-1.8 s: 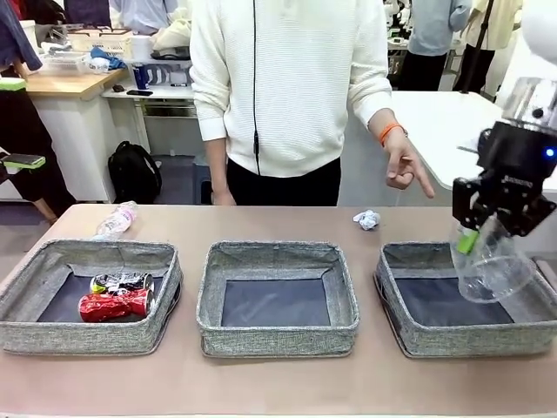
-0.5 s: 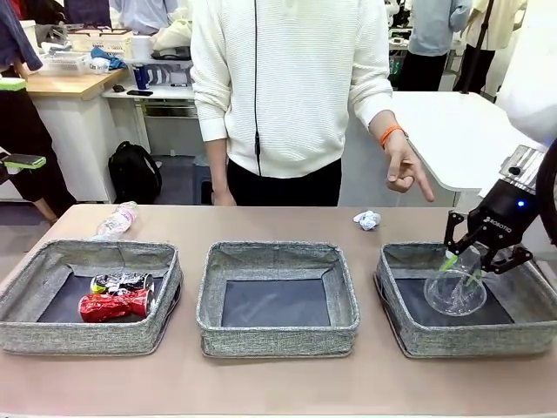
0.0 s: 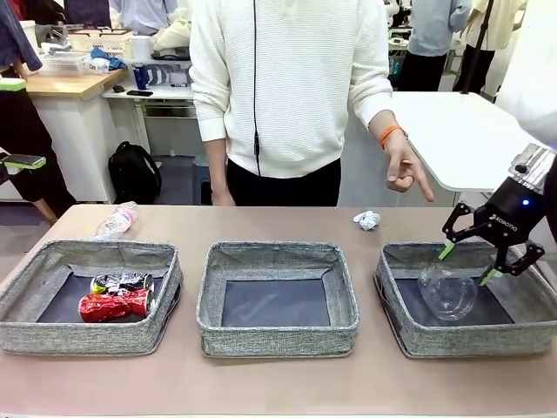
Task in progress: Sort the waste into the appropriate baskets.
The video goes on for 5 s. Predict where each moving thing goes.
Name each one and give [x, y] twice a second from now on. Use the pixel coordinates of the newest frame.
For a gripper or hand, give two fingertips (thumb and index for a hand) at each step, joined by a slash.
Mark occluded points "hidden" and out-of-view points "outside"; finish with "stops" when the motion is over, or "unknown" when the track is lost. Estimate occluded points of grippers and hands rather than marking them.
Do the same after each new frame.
clear plastic cup: [446, 292] [463, 290] [473, 289] stops
hand on the left: [234, 215]/[226, 228] [230, 215]/[223, 228] [221, 215]/[215, 229] [211, 216]/[205, 229] [207, 216]/[200, 230] [217, 214]/[210, 228] [206, 200]/[188, 210] [195, 185]/[166, 193] [186, 178]/[149, 183] [182, 180]/[145, 187] [183, 180]/[146, 188]
hand on the right: [391, 180]/[432, 200] [345, 176]/[358, 188] [318, 194]/[320, 204] [316, 215]/[323, 227] [312, 216]/[319, 228] [316, 215]/[323, 228] [319, 215]/[325, 228] [321, 214]/[328, 228] stops
robot's left gripper: [24, 92]/[43, 160] [24, 92]/[43, 160] [24, 92]/[43, 160] [24, 92]/[43, 160] [24, 92]/[43, 160] [24, 92]/[43, 160] [24, 92]/[43, 160] [24, 92]/[43, 160] [24, 92]/[43, 160] [25, 94]/[43, 161] [70, 188]/[52, 208]
robot's right gripper: [479, 284]/[445, 261] [481, 282]/[437, 248] [423, 191]/[410, 139] [402, 164]/[411, 110] [411, 161]/[415, 104] stops

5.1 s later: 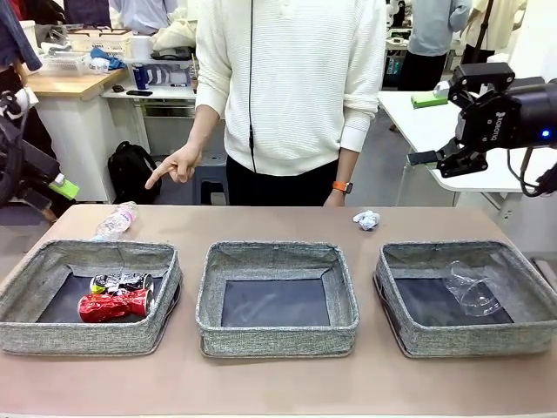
plastic bottle with blue cap: [116, 223] [116, 223] [116, 223] [116, 223] [116, 223] [116, 223] [115, 223] [114, 222] [112, 219] [87, 173] [57, 172]
hand on the left: [184, 180]/[146, 188] [184, 180]/[146, 187] [182, 181]/[145, 189] [183, 182]/[147, 190] [184, 182]/[149, 191] [185, 183]/[149, 192] [185, 184]/[150, 193] [184, 184]/[149, 193] [183, 184]/[148, 192] [205, 198]/[188, 204] [210, 209]/[202, 219]
hand on the right: [323, 213]/[329, 227] [324, 213]/[330, 227] [323, 213]/[329, 227] [323, 213]/[329, 227] [324, 213]/[330, 227] [322, 213]/[328, 227] [323, 213]/[329, 227] [322, 213]/[328, 227] [321, 213]/[327, 227] [315, 213]/[321, 227] [308, 211]/[315, 225]
robot's left gripper: [75, 194]/[52, 205] [81, 184]/[53, 188] [109, 197]/[82, 199] [119, 205]/[92, 206] [122, 215]/[96, 214] [132, 222]/[107, 221] [126, 226]/[117, 225] [121, 224]/[120, 224] [123, 222]/[117, 222] [104, 171]/[96, 172] [67, 176]/[56, 179]

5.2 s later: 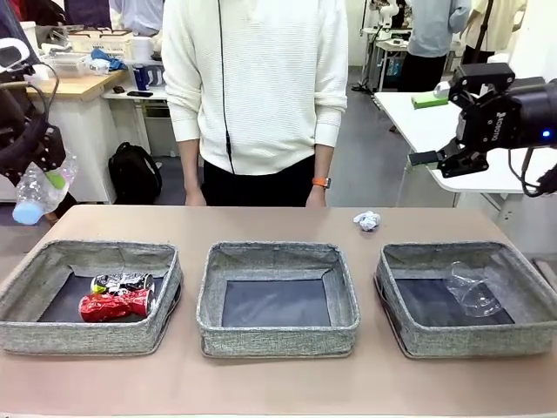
plastic bottle with blue cap: [46, 185] [70, 185] [191, 129] [257, 80] [264, 60] [265, 68] [265, 67] [265, 67] [265, 67] [265, 67] [283, 78]
hand on the left: [205, 212]/[198, 224] [214, 213]/[206, 226] [229, 214]/[221, 227] [243, 214]/[235, 227] [242, 213]/[234, 226] [234, 214]/[226, 227] stops
hand on the right: [305, 210]/[312, 225] [309, 212]/[316, 226] [325, 212]/[331, 226] [339, 212]/[343, 226] [339, 213]/[344, 227] [329, 213]/[335, 227] [326, 212]/[332, 226] [341, 207]/[351, 222] [366, 199]/[383, 216] [382, 197]/[403, 216] [379, 198]/[402, 218]
robot's left gripper: [62, 185]/[51, 187] [87, 180]/[76, 182] [199, 139]/[185, 142] [274, 91]/[260, 95] [276, 75]/[261, 78] stops

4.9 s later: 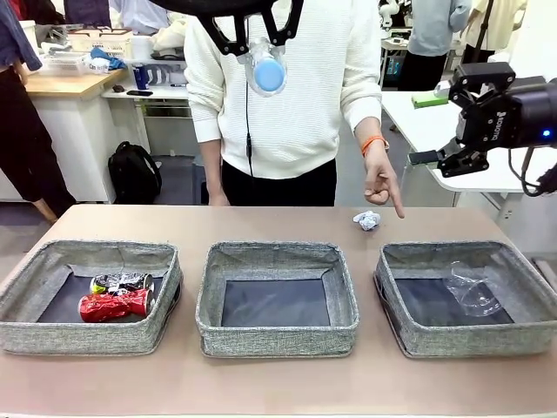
plastic bottle with blue cap: [265, 67] [353, 121] [410, 194] [456, 252] [461, 255] [438, 278] [428, 289] stops
hand on the left: [230, 214]/[222, 227] [231, 213]/[223, 226] [230, 214]/[222, 227] [230, 214]/[222, 227] [229, 214]/[221, 227] [228, 214]/[220, 227] [225, 214]/[217, 227] [213, 214]/[205, 228] [207, 214]/[199, 227] [214, 215]/[206, 228] [227, 215]/[219, 228]
hand on the right: [381, 199]/[402, 218] [371, 195]/[404, 219] [370, 195]/[402, 218] [370, 194]/[401, 217] [370, 193]/[402, 216] [370, 191]/[402, 214] [332, 177]/[337, 187] [316, 205]/[321, 217] [312, 213]/[319, 226] [312, 213]/[319, 227] [319, 213]/[326, 227]
robot's left gripper: [276, 78]/[261, 82] [363, 126]/[347, 130] [446, 211]/[431, 212] [465, 240]/[452, 241] [474, 241]/[449, 242] [485, 237]/[439, 240] [482, 221]/[426, 227] [393, 136]/[336, 154] [228, 73]/[186, 122] [89, 81]/[88, 153] [70, 90]/[82, 165]
robot's right gripper: [409, 159]/[412, 103] [516, 184]/[526, 124] outside outside outside outside outside outside [467, 159]/[475, 98] [417, 132]/[430, 69] [443, 125]/[458, 61]

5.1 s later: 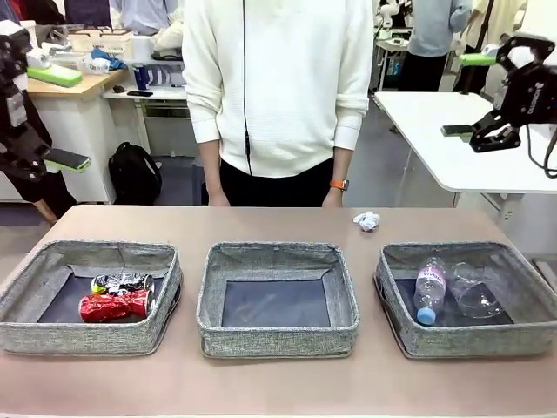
hand on the right: [321, 212]/[328, 226] [323, 213]/[329, 227] [320, 212]/[327, 226] [319, 210]/[327, 222] [321, 201]/[333, 212] [327, 190]/[345, 206] [333, 179]/[356, 199] [335, 175]/[362, 196] stops
robot's left gripper: [75, 86]/[85, 161] [26, 63]/[47, 138] [41, 67]/[61, 144] stops
robot's right gripper: [443, 127]/[458, 63] [464, 135]/[475, 74] [466, 137]/[476, 77] [465, 137]/[476, 76] [465, 137]/[476, 76] [465, 137]/[476, 76] [465, 137]/[476, 76] [452, 167]/[433, 129] [445, 181]/[412, 161] [406, 196]/[376, 184] [389, 215]/[363, 214]

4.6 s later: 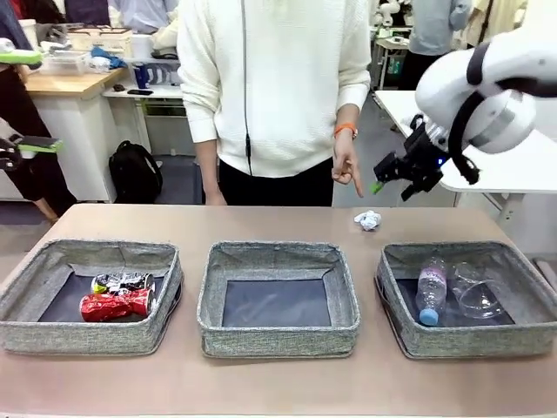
crumpled white paper: [367, 220] [367, 220] [367, 220] [367, 221] [369, 220] [372, 219] [381, 210] [401, 201] [421, 192] [400, 181] [319, 123]
hand on the left: [227, 214]/[219, 228] [227, 214]/[219, 228] [226, 214]/[218, 228] [226, 214]/[218, 228] [226, 214]/[218, 228] [226, 214]/[218, 228] [225, 214]/[218, 228] [217, 215]/[209, 229] [209, 216]/[201, 230] [211, 216]/[203, 230] [221, 214]/[213, 228]
hand on the right: [336, 176]/[362, 197] [335, 176]/[360, 197] [334, 176]/[359, 197] [333, 176]/[358, 197] [332, 175]/[358, 196] [332, 174]/[358, 195] [333, 171]/[345, 177] [322, 192]/[331, 202] [311, 214]/[318, 227] [313, 214]/[320, 227] [319, 212]/[325, 226]
robot's right gripper: [401, 198]/[372, 188] [389, 217]/[363, 216] [386, 216]/[361, 214] [381, 219]/[359, 217] [376, 221]/[362, 219] [371, 222]/[367, 222] [379, 214]/[377, 214] [413, 194]/[410, 193] [420, 201]/[416, 200] [405, 200]/[401, 198] [317, 137]/[312, 136]

